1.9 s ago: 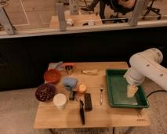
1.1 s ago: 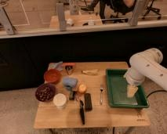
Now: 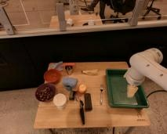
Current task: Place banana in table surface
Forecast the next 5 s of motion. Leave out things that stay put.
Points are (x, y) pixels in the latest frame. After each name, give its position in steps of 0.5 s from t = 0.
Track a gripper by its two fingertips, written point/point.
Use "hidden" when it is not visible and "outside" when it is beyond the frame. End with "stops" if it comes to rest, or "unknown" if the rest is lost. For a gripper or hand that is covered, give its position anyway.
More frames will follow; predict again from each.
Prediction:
robot's right gripper: (129, 96)/(124, 78) (121, 90)/(115, 72) (112, 76)/(107, 61) (112, 75)/(106, 60) (106, 74)/(100, 60) (99, 73)/(95, 60) (97, 74)/(93, 61) (96, 75)/(93, 62) (95, 75)/(92, 62) (94, 76)/(92, 63) (94, 77)/(90, 65)

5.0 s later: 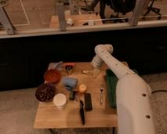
yellow banana: (91, 72) (91, 72) (91, 73) (91, 74) (92, 72) (94, 67) (97, 62) (97, 61) (96, 61) (93, 64) (92, 69)
robot's right gripper: (94, 77)/(90, 65) (93, 79)/(89, 67) (92, 76)/(90, 72) (92, 74)/(92, 73) (94, 71)/(93, 70) (96, 65)/(96, 64) (99, 61)/(98, 60) (99, 60)/(99, 59) (98, 60)/(98, 59) (95, 63)/(95, 62) (94, 67)/(93, 66)

